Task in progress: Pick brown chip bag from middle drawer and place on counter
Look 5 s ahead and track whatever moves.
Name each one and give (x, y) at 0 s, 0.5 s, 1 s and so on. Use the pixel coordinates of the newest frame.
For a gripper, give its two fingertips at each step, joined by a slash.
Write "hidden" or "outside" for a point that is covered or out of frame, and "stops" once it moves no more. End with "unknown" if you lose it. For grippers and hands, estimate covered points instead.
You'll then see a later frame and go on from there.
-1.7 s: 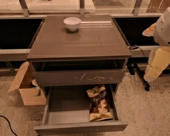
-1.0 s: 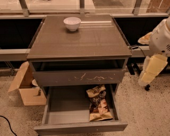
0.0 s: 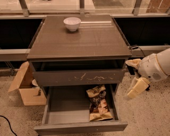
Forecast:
robot gripper: (126, 99)/(126, 62) (125, 100)/(125, 64) (121, 103)/(122, 69) (116, 108)/(118, 76) (112, 113)/(114, 83) (109, 114)/(114, 87) (109, 115)/(115, 88) (106, 116)/(115, 92) (104, 115)/(114, 95) (103, 113)/(113, 93) (102, 112)/(111, 92)

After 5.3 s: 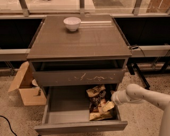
brown chip bag: (99, 103) (99, 102) (99, 102) (99, 102) (99, 102) (99, 102) (99, 102) (99, 102) (99, 101) (99, 101) (99, 99)
robot gripper: (101, 111)/(111, 91) (100, 110)/(110, 90) (100, 109)/(109, 90) (99, 108)/(109, 88) (99, 107)/(108, 87) (98, 107)/(108, 87) (98, 109)/(107, 89) (97, 109)/(107, 90) (96, 108)/(106, 92) (96, 106)/(104, 94) (97, 102)/(102, 97)

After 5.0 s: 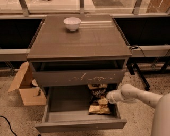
brown chip bag: (99, 99) (99, 98) (99, 97) (99, 96) (99, 95) (100, 85) (103, 78) (106, 63) (110, 53) (107, 36) (102, 25)
robot gripper: (97, 102)/(102, 97) (99, 99)/(103, 95) (100, 98)/(104, 94) (102, 98)/(105, 94) (103, 98)/(106, 93) (105, 89)/(108, 84) (107, 83)/(111, 77) (113, 70)/(117, 63) (116, 60)/(120, 53) (112, 43)/(117, 36) (107, 31)/(112, 24)

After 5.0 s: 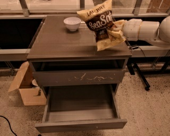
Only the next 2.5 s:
brown chip bag: (102, 25) (101, 23) (102, 24) (103, 27) stops
robot gripper: (107, 31)/(112, 24) (105, 28)/(110, 22) (105, 28)/(110, 22) (102, 35)/(112, 16) (104, 38)/(117, 12) (106, 38)/(121, 11)

